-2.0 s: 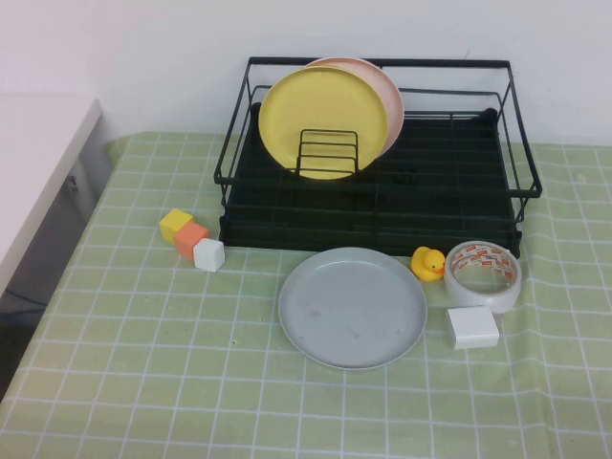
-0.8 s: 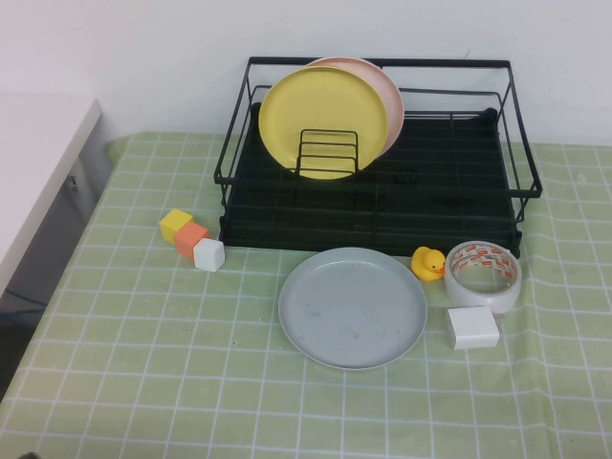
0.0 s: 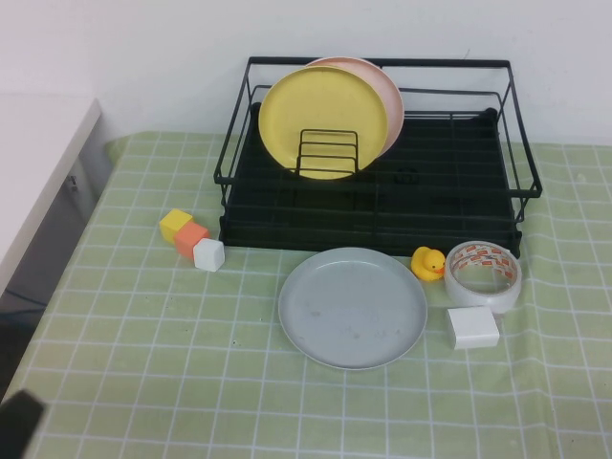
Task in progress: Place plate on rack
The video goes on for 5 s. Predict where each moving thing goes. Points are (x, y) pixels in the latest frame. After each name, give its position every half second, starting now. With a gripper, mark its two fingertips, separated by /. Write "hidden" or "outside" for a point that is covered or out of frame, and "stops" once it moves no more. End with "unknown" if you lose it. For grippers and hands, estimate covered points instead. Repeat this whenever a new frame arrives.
grey plate: (353, 308) (353, 308) (353, 308) (353, 308) (354, 311) (356, 317) (371, 317) (384, 275) (385, 256) (366, 242) (359, 179)
robot's left gripper: (27, 404)/(27, 404) (127, 273)/(127, 273) (252, 304)/(274, 308) (286, 299)/(317, 298) (296, 303)/(314, 303) (298, 312)/(299, 312) (315, 310)/(316, 310) (320, 261)/(321, 260) (301, 237)/(302, 237) (284, 223)/(285, 223) (206, 213)/(238, 204)
robot's right gripper: outside outside outside outside outside outside outside outside (545, 213)/(570, 198) (381, 228)/(386, 225) (376, 166)/(380, 160)

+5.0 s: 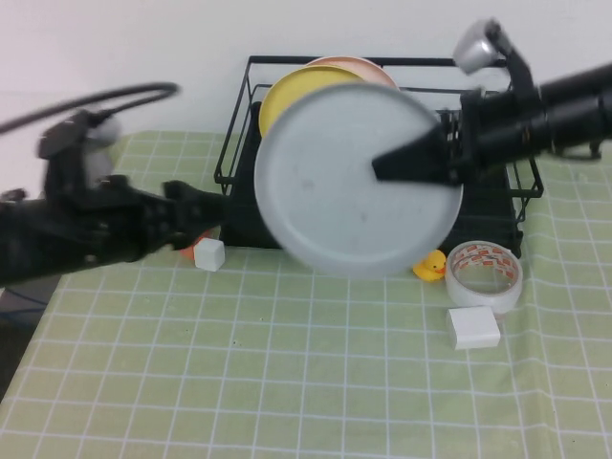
grey plate: (359, 179) (355, 129) (352, 78) (351, 68) (339, 89) (336, 109) (336, 125) (329, 93) (332, 109) (336, 135) (336, 135)
robot's left gripper: (206, 213)/(238, 204) (165, 286)/(167, 285) (178, 411)/(178, 411) (168, 400)/(169, 400) (162, 404)/(162, 404) (165, 408)/(165, 408) (168, 412)/(168, 412) (180, 426)/(180, 426) (182, 428)/(182, 428) (175, 430)/(175, 430) (54, 451)/(54, 451)
robot's right gripper: (376, 166)/(380, 160) (364, 37)/(367, 24) (370, 19)/(375, 8) (373, 67)/(378, 58) (357, 89)/(363, 80) (350, 104)/(360, 88) (360, 77)/(377, 65) (358, 45)/(368, 37) (361, 68)/(373, 58) (350, 81)/(362, 68) outside

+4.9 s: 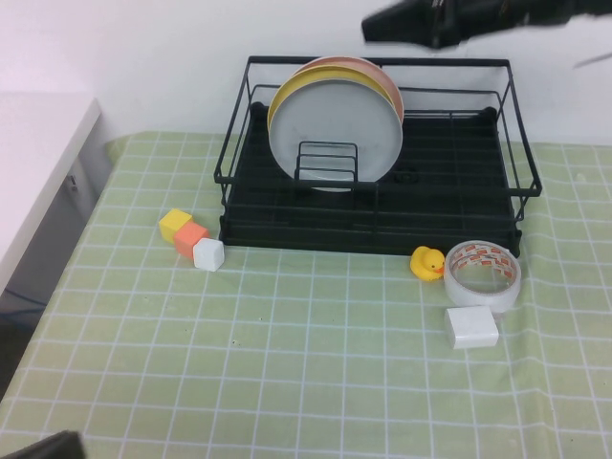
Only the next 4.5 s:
robot's left gripper: (75, 446)/(76, 446) (39, 455)/(39, 455) outside outside outside outside outside outside outside outside
robot's right gripper: (368, 22)/(368, 22) outside outside outside outside outside outside outside outside outside

